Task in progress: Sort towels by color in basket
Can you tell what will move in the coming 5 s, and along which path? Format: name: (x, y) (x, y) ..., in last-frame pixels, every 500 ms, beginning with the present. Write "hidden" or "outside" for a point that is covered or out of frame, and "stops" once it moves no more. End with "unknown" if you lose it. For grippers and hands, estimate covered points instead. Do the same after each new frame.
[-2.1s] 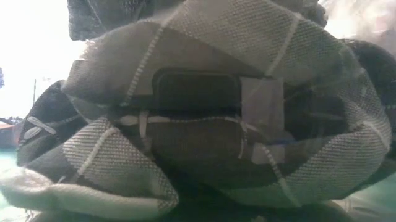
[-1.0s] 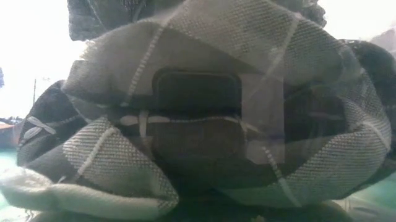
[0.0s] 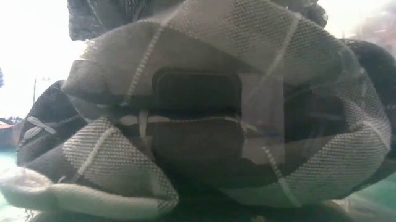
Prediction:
gray plaid towel: (200, 111) (200, 111) (200, 111) (199, 111) (195, 111) (193, 111) (193, 111) (193, 111) (193, 111) (193, 111) (189, 111)
clear plastic bin: (200, 108) (200, 108) (200, 108) (199, 108) (195, 108) (193, 108) (193, 108) (193, 108) (193, 108) (193, 108) (189, 108)

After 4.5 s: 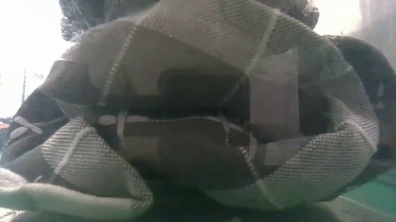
gray plaid towel: (193, 111) (189, 111) (184, 111) stops
clear plastic bin: (193, 108) (189, 108) (186, 108) stops

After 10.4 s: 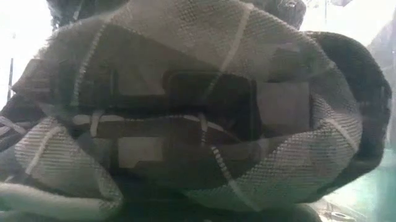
gray plaid towel: (183, 111) (185, 113) (187, 114) (191, 111) (136, 111) (136, 111) (136, 111) (158, 111) (183, 112) (207, 117) (207, 117)
clear plastic bin: (184, 108) (186, 108) (187, 109) (191, 108) (152, 108) (152, 108) (152, 108) (167, 108) (184, 108) (203, 110) (203, 110)

